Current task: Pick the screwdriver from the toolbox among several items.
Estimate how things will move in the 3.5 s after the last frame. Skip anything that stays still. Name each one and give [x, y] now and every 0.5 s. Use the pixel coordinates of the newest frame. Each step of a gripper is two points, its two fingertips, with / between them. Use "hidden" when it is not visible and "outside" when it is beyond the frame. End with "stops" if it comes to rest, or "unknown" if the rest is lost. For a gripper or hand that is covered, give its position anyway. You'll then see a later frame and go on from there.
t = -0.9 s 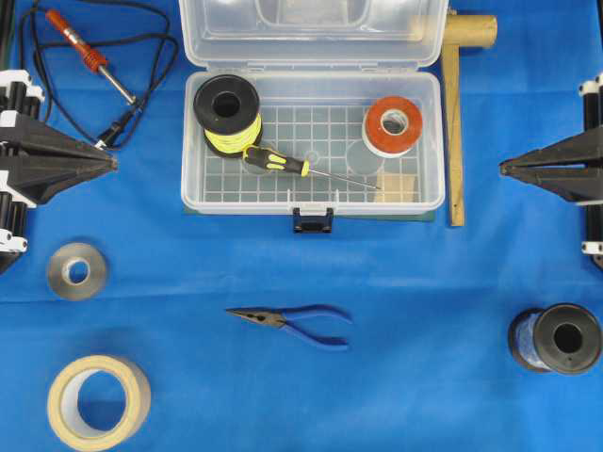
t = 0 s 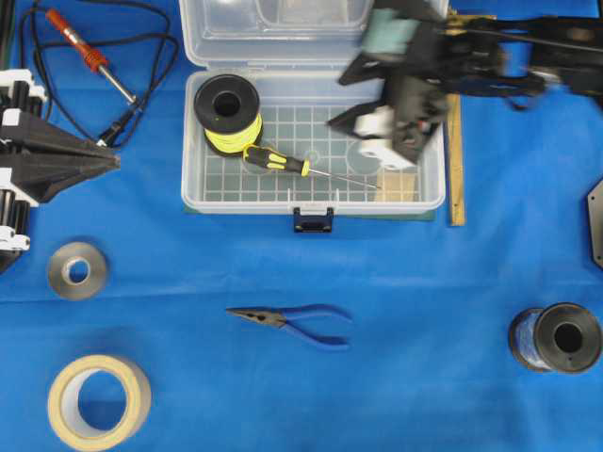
yellow and black screwdriver: [310, 169] [310, 169] [310, 164] [309, 176] [305, 225] [302, 266] [303, 275] [304, 283]
robot's left gripper: [111, 161]/[111, 167] [112, 143]/[112, 149] [113, 139]/[113, 145] [110, 139]/[110, 144] [107, 138]/[107, 144] [103, 136]/[103, 142] [103, 138]/[103, 144] [98, 137]/[98, 143]
robot's right gripper: [324, 130]/[344, 78] [285, 158]/[302, 116] [290, 166]/[301, 140] [289, 155]/[297, 137] [302, 206]/[309, 183] [275, 288]/[282, 267] [284, 291]/[292, 271] [284, 291]/[303, 235]

